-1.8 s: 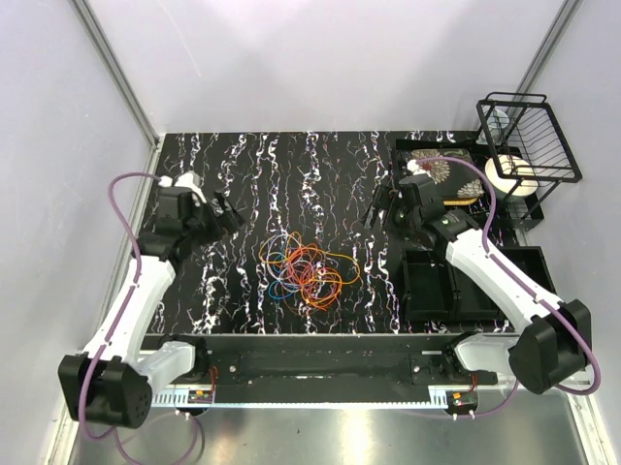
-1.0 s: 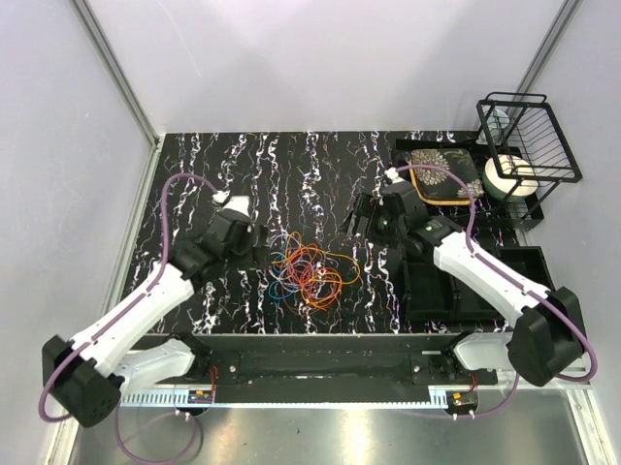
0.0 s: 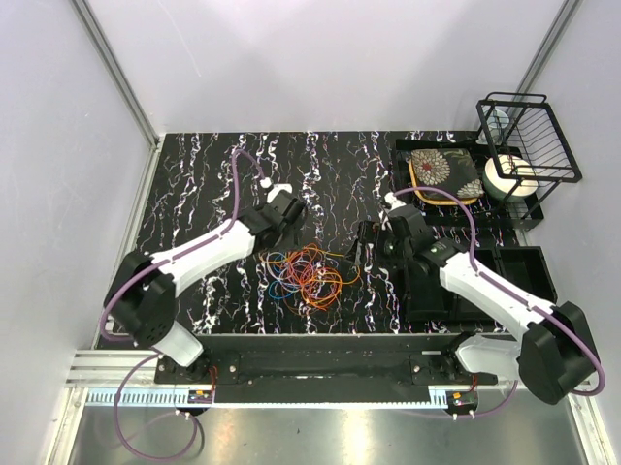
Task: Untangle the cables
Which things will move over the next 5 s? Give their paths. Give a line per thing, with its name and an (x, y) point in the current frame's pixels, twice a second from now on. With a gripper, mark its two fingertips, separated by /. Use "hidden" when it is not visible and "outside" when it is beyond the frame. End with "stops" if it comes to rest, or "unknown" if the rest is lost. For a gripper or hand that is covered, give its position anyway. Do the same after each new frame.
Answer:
yellow cable: (314, 270) (314, 270) (314, 231) (318, 206) (323, 205) (325, 205) (333, 215) (337, 218) (336, 216) (353, 204) (382, 208)
left gripper: (292, 244)/(297, 240) (296, 228)/(299, 226) (285, 165)/(288, 162) (284, 144)/(286, 141) (291, 166)/(293, 162) (292, 165)/(295, 161) (306, 174)/(309, 171) (314, 179)/(317, 176) (319, 190)/(322, 187) (319, 205)/(322, 202) (329, 208)/(340, 200)
right gripper: (348, 259)/(359, 265) (353, 263)/(364, 270) (358, 257)/(370, 266) (356, 250)/(370, 261) (344, 239)/(360, 251) (342, 211)/(355, 220) (340, 204)/(359, 224) (339, 219)/(356, 236) (350, 206)/(356, 213) (369, 164)/(372, 168) (399, 135)/(403, 139)

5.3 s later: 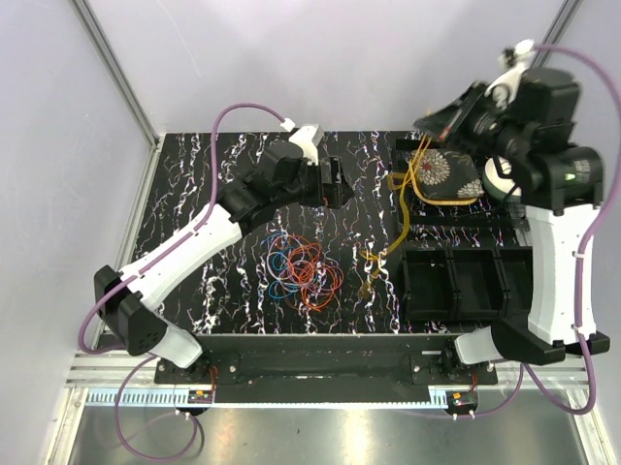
yellow cable: (398, 214) (450, 190) (450, 190) (449, 223) (436, 251) (433, 268) (434, 279) (429, 283) (433, 280) (445, 273) (443, 268)
left gripper: (337, 206)/(353, 195) (283, 248)/(296, 234) (251, 277)/(258, 256) (246, 287)/(252, 264) (246, 288)/(252, 264) (247, 288)/(253, 264) (248, 288)/(255, 264) stops
right gripper: (416, 124)/(420, 128) (469, 94)/(473, 99) (480, 117)/(483, 122) (478, 163)/(481, 167) (460, 195)/(463, 199) (453, 211)/(456, 215) (453, 226)/(456, 230) (458, 237)/(461, 240) (469, 236)/(472, 239) (482, 225)/(485, 228) (475, 224)/(478, 227)

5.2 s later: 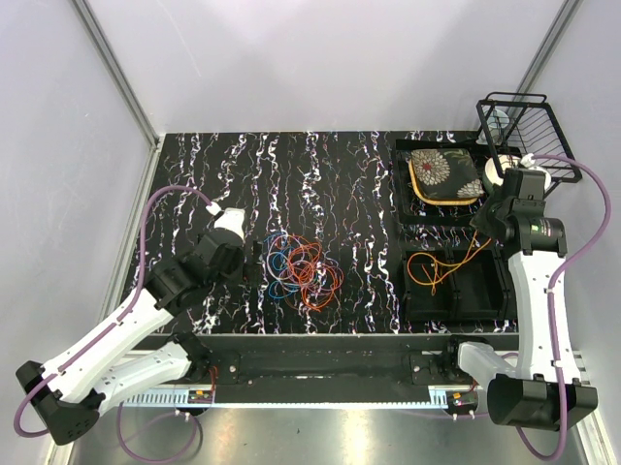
yellow cable: (442, 265) (422, 270) (424, 272) (435, 272) (441, 275) (445, 275) (449, 275) (452, 275) (454, 275) (452, 275) (446, 275)
left gripper: (252, 285)/(260, 262) (252, 286)/(259, 262) (260, 285)/(268, 262) (271, 284)/(281, 262) (358, 281)/(370, 262) (405, 300)/(419, 279) (424, 317)/(441, 299) (435, 316)/(454, 301) (438, 312)/(456, 301) (435, 310)/(451, 302) (429, 310)/(447, 298)
right gripper: (473, 224)/(475, 227) (449, 232)/(452, 236) (454, 233)/(457, 236) (472, 229)/(475, 233) (480, 233)/(483, 237) (485, 233)/(487, 237) (485, 233)/(488, 237) (482, 231)/(485, 235) (481, 231)/(484, 235) (479, 231)/(482, 234) (472, 231)/(475, 234)

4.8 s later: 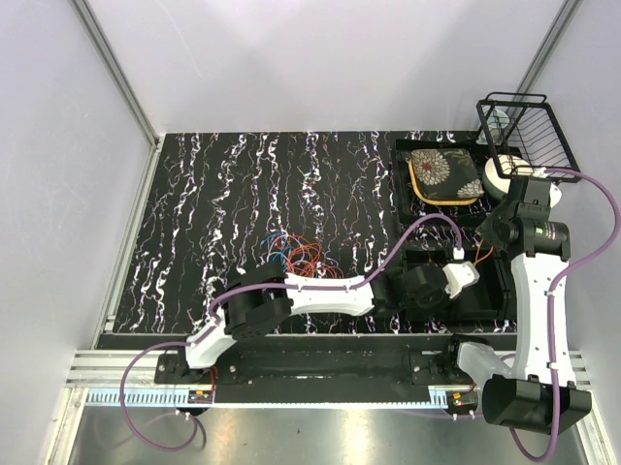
yellow cable: (450, 275) (438, 276) (430, 280) (425, 285) stops
left gripper: (431, 310)/(446, 302) (425, 310)/(449, 291) (409, 307)/(428, 284) (378, 295)/(394, 271) (356, 295)/(371, 271) (331, 295)/(344, 273) (312, 294)/(323, 271) (304, 287)/(313, 265) (302, 272)/(310, 254) (320, 270)/(331, 256) (327, 269)/(339, 259)
right gripper: (478, 231)/(481, 234) (461, 231)/(464, 234) (442, 241)/(445, 245) (432, 258)/(435, 262) (425, 259)/(433, 268) (422, 251)/(435, 265) (421, 247)/(433, 260) (382, 232)/(393, 240) (354, 252)/(367, 259) stops

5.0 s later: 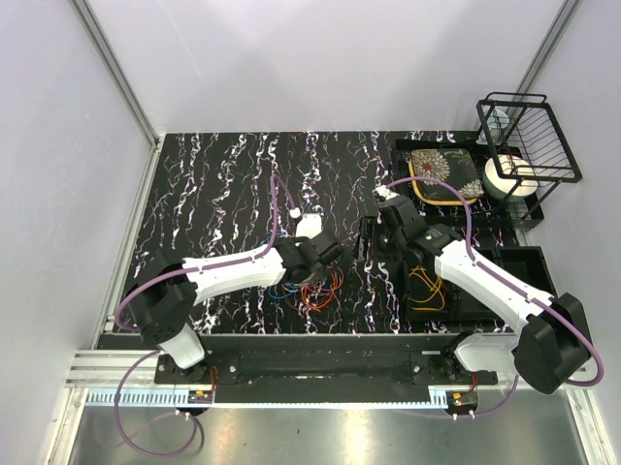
brown cable: (302, 283) (302, 283) (303, 241) (300, 231) (301, 234) (305, 234) (309, 234) (314, 233) (343, 212) (381, 206) (437, 202)
left gripper: (327, 269)/(339, 259) (335, 262)/(339, 259) (298, 201)/(301, 198) (284, 220)/(287, 217) (286, 235)/(289, 232) (296, 233)/(298, 230) (305, 232)/(308, 229) (314, 236)/(317, 233) (312, 255)/(332, 243) (302, 261)/(319, 245) (292, 270)/(308, 253)
right gripper: (353, 254)/(366, 261) (354, 255)/(367, 261) (359, 251)/(371, 259) (356, 239)/(372, 251) (342, 223)/(359, 236) (333, 216)/(351, 230) (324, 208)/(343, 225) (328, 215)/(332, 218) (341, 176)/(345, 180) (388, 150)/(391, 154) (459, 140)/(462, 144)

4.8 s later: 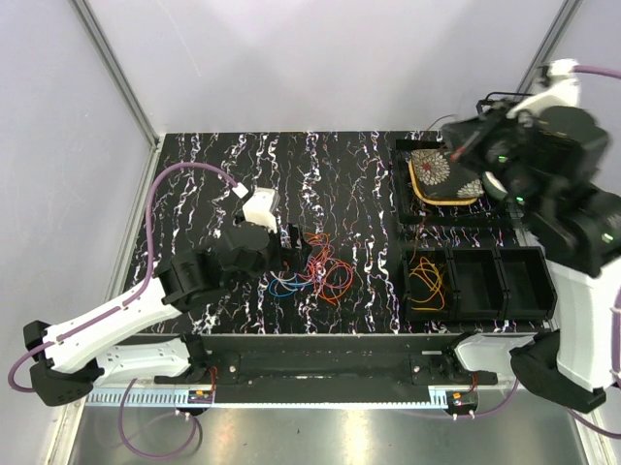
brown cable: (423, 197) (463, 211) (495, 232) (504, 265) (482, 264) (482, 282) (483, 290) (480, 293) (476, 299) (475, 299) (466, 296)
left gripper: (294, 267)/(310, 251) (288, 274)/(304, 257) (284, 280)/(299, 261) (284, 282)/(300, 262) (281, 289)/(296, 269) (268, 295)/(281, 274) (262, 298)/(273, 278) (261, 298)/(272, 279) (261, 298)/(272, 279) (260, 298)/(272, 279) (250, 299)/(262, 280)
right gripper: (441, 130)/(444, 135) (490, 157)/(493, 161) (526, 188)/(528, 192) (521, 222)/(524, 226) (493, 221)/(496, 225) (487, 244)/(490, 248) (487, 245)/(490, 248) (478, 248)/(480, 252) (475, 256)/(480, 265) (479, 259)/(486, 273) (475, 270)/(483, 288)

